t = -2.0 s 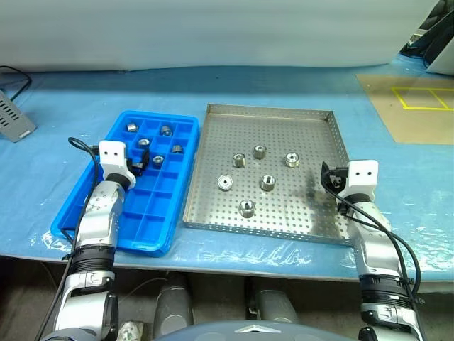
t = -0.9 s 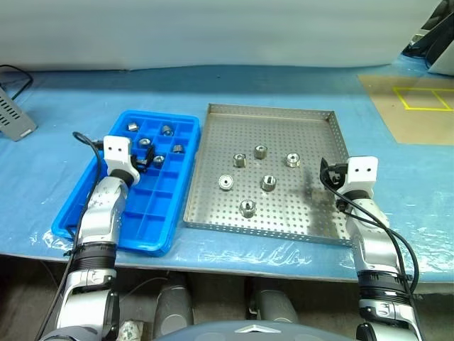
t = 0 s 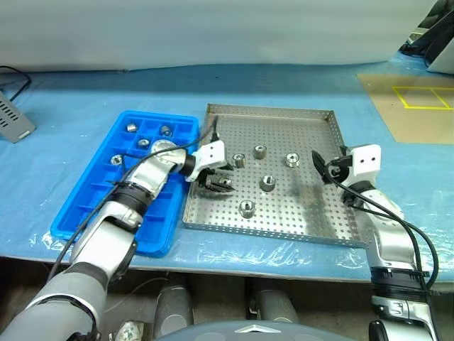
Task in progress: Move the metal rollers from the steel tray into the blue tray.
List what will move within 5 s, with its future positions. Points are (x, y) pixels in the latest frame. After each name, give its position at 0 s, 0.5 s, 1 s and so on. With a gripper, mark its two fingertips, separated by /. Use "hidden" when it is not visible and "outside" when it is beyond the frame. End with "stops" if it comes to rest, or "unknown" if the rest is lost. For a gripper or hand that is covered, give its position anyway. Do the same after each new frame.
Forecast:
metal roller: (225, 183) (223, 184) (221, 183) (230, 180) (186, 177) (115, 157) (89, 187) (108, 188) (105, 189) (97, 195) (92, 198)
metal roller: (247, 208) (248, 210) (248, 211) (249, 212) (246, 211) (247, 212) (258, 212) (256, 211) (255, 212) (251, 211) (248, 210)
metal roller: (239, 161) (238, 162) (237, 162) (238, 162) (235, 161) (237, 161) (250, 163) (248, 163) (248, 163) (242, 162) (248, 163)
metal roller: (260, 151) (259, 153) (258, 153) (259, 153) (256, 152) (258, 153) (272, 154) (270, 154) (270, 154) (263, 153) (258, 152)
metal roller: (292, 159) (290, 161) (290, 161) (291, 161) (288, 159) (290, 161) (306, 163) hidden hidden (294, 161) (291, 160)
blue compartment tray: (132, 180) (133, 183) (130, 183) (129, 183) (126, 184) (128, 183) (143, 176) (143, 177) (142, 177) (135, 180) (130, 182)
left gripper: (234, 168)/(235, 189) (231, 179)/(237, 198) (226, 178)/(226, 193) (234, 172)/(236, 190) (193, 169)/(192, 186) (121, 149)/(127, 165) (94, 180)/(104, 195) (101, 167)/(116, 188) (165, 136)/(178, 157) (226, 144)/(235, 156) (240, 157)/(246, 164)
right gripper: (313, 150)/(341, 146) (282, 185)/(300, 170) (284, 198)/(302, 183) (277, 197)/(295, 183) (283, 191)/(297, 173) (240, 183)/(251, 162) (231, 175)/(242, 154) (236, 177)/(247, 156) (249, 177)/(260, 157) (268, 184)/(282, 167) (279, 191)/(295, 177)

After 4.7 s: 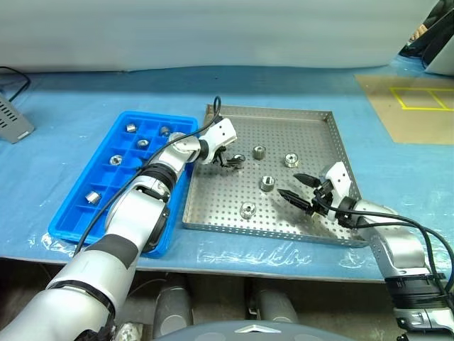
metal roller: (93, 198) (92, 199) (91, 200) (90, 202) (90, 203) (89, 203) (88, 205) (88, 205) (85, 207) (81, 210) hidden
metal roller: (248, 210) (248, 210) (247, 210) (249, 211) (254, 213) (260, 213) (261, 212) (260, 210) (241, 197) (187, 176) (131, 165)
metal roller: (239, 161) (254, 165) (270, 170) (278, 172) (280, 173) (272, 172) (265, 170) (263, 170) (261, 169) (258, 169) hidden
metal roller: (259, 152) (258, 152) (257, 152) (257, 152) (258, 153) (257, 153) (256, 153) (255, 152) (253, 152) (250, 151) hidden
metal roller: (292, 160) (291, 160) (290, 160) (290, 160) (291, 161) (290, 160) (288, 160) (287, 159) (285, 159) (287, 159) (300, 162)
blue compartment tray: (130, 181) (129, 182) (128, 183) (127, 184) (127, 184) (126, 185) (125, 186) (125, 186) (122, 187) (122, 186) (134, 178)
left gripper: (240, 155)/(245, 160) (241, 158)/(247, 166) (241, 161)/(249, 173) (244, 176)/(246, 192) (248, 197)/(246, 214) (259, 201)/(255, 220) (269, 199)/(267, 226) (271, 203)/(268, 225) (252, 194)/(252, 208) (197, 171)/(201, 183) (139, 158)/(149, 169)
right gripper: (277, 190)/(293, 175) (279, 192)/(296, 178) (281, 194)/(298, 180) (277, 192)/(295, 178) (276, 193)/(294, 178) (290, 206)/(309, 192) (292, 205)/(312, 190) (290, 204)/(310, 189) (280, 200)/(297, 183) (248, 189)/(260, 169) (216, 182)/(225, 160)

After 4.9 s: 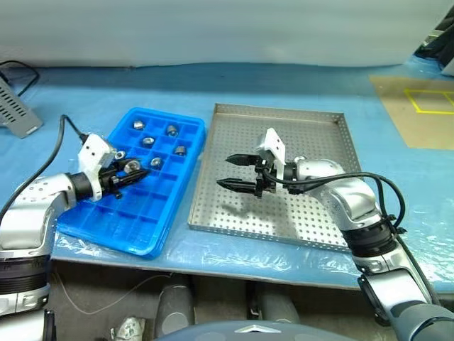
metal roller: hidden hidden hidden (96, 182) hidden hidden hidden (82, 192) (79, 196) stops
metal roller: (132, 167) (128, 158) (125, 149) (126, 151) (131, 161) (135, 164) (129, 168) (117, 174) (114, 176) stops
metal roller: hidden hidden hidden hidden hidden hidden (272, 183) (264, 180) stops
metal roller: hidden hidden hidden (272, 153) hidden hidden hidden (256, 151) hidden hidden hidden
metal roller: (300, 162) (302, 162) (304, 163) (304, 163) (303, 162) (305, 163) (299, 161) (288, 158) stops
blue compartment tray: (133, 178) (136, 176) (139, 173) (137, 173) (139, 173) (141, 171) (135, 175) (123, 181) (119, 184) stops
left gripper: (140, 160)/(150, 171) (135, 151)/(146, 162) (130, 142)/(142, 153) (129, 145)/(142, 154) (133, 155)/(145, 165) (144, 146)/(157, 158) (210, 136)/(218, 152) (265, 170)/(264, 190) (272, 168)/(271, 184) (272, 173)/(273, 189) (271, 167)/(273, 176)
right gripper: (216, 182)/(226, 160) (213, 184)/(222, 161) (209, 186)/(219, 163) (208, 185)/(218, 162) (214, 183)/(223, 161) (216, 186)/(226, 164) (251, 179)/(266, 161) (290, 187)/(309, 173) (290, 185)/(311, 172) (289, 182)/(310, 168) (286, 178)/(307, 164)

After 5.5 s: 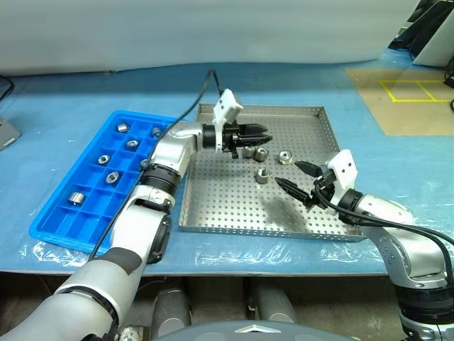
metal roller: (77, 198) (79, 196) (77, 198) (74, 200) (73, 201) (73, 201) (67, 206) hidden hidden hidden (100, 180)
metal roller: (112, 178) (114, 176) (112, 178) (110, 179) (109, 180) (109, 180) (104, 183) hidden (135, 166) stops
metal roller: (262, 175) (263, 176) (263, 175) (262, 174) (262, 176) (258, 173) (244, 163) (169, 168) (119, 176) (112, 184) (96, 201)
metal roller: (285, 158) (287, 157) (284, 157) (282, 156) (281, 156) (281, 156) (277, 156) (287, 157) hidden hidden (307, 164)
blue compartment tray: (117, 185) (119, 184) (118, 185) (115, 187) (114, 188) (114, 188) (109, 191) (124, 182) (141, 173) stops
left gripper: (268, 129)/(272, 138) (258, 153)/(262, 163) (263, 169)/(268, 184) (269, 169)/(277, 189) (266, 169)/(274, 188) (261, 167)/(266, 182) (248, 157)/(253, 172) (172, 163)/(180, 177) (114, 172)/(132, 182) (108, 179)/(126, 188) (94, 194)/(111, 206)
right gripper: (275, 178)/(294, 163) (265, 176)/(282, 161) (278, 180)/(297, 166) (285, 185)/(305, 172) (286, 186)/(306, 173) (287, 186)/(308, 173) (277, 187)/(297, 173) (236, 181)/(246, 159) (219, 187)/(225, 163) (220, 190)/(226, 165) (220, 190)/(227, 166)

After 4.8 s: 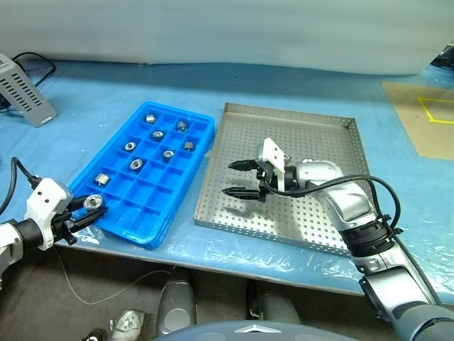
metal roller: (101, 179) (99, 180) (104, 178) hidden hidden (90, 185) (90, 185) (90, 185) hidden (88, 187) (88, 187)
metal roller: (136, 164) (133, 166) (138, 163) hidden hidden (126, 168) (124, 168) (124, 168) hidden hidden hidden
metal roller: (93, 202) (101, 198) (97, 200) hidden hidden hidden hidden hidden hidden hidden hidden
metal roller: hidden hidden hidden hidden hidden (267, 150) (261, 149) (258, 149) (252, 165) (247, 209) (245, 218)
metal roller: hidden hidden hidden hidden hidden (270, 143) (263, 142) (259, 142) (243, 170) (241, 199) (241, 203)
metal roller: (308, 164) (305, 163) hidden hidden hidden (303, 156) stops
blue compartment tray: (142, 173) (139, 173) (141, 172) (133, 175) (132, 175) (131, 176) stops
left gripper: (90, 197)/(108, 208) (100, 190)/(116, 203) (125, 169)/(143, 184) (182, 150)/(196, 168) (186, 152)/(200, 169) (190, 154)/(204, 171) (193, 155)/(207, 172) (193, 155)/(207, 171) (192, 146)/(204, 165) (216, 153)/(223, 175) (218, 153)/(227, 175)
right gripper: (221, 190)/(228, 166) (219, 189)/(225, 166) (227, 169)/(239, 149) (255, 148)/(275, 137) (256, 150)/(275, 141) (256, 152)/(274, 146) (250, 152)/(267, 148) (250, 151)/(265, 148) (250, 171)/(258, 164) (257, 179)/(261, 172) (250, 215)/(251, 193)

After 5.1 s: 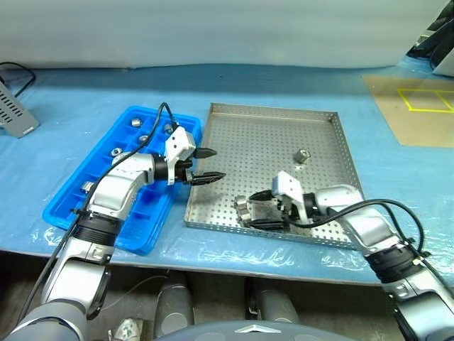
metal roller: (245, 217) (244, 213) (243, 212) (244, 211) (243, 211) (240, 203) (242, 200) (250, 200) (241, 185) stops
metal roller: (240, 203) (231, 204) (230, 203) (231, 204) (230, 204) (226, 200) (227, 197) (237, 192) (228, 175) (226, 178) (226, 172)
left gripper: (217, 153)/(226, 175) (216, 154)/(226, 175) (216, 156)/(227, 177) (214, 158)/(225, 178) (214, 157)/(225, 178) (214, 157)/(226, 178) (214, 153)/(225, 174) (211, 135)/(222, 157) (223, 151)/(233, 168) (228, 158)/(236, 171) (232, 162)/(239, 174)
right gripper: (248, 224)/(248, 198) (258, 215)/(249, 186) (243, 219)/(234, 190) (240, 218)/(236, 191) (245, 223)/(240, 200) (240, 210)/(238, 197) (241, 208)/(241, 194) (249, 207)/(252, 193) (239, 193)/(244, 178) stops

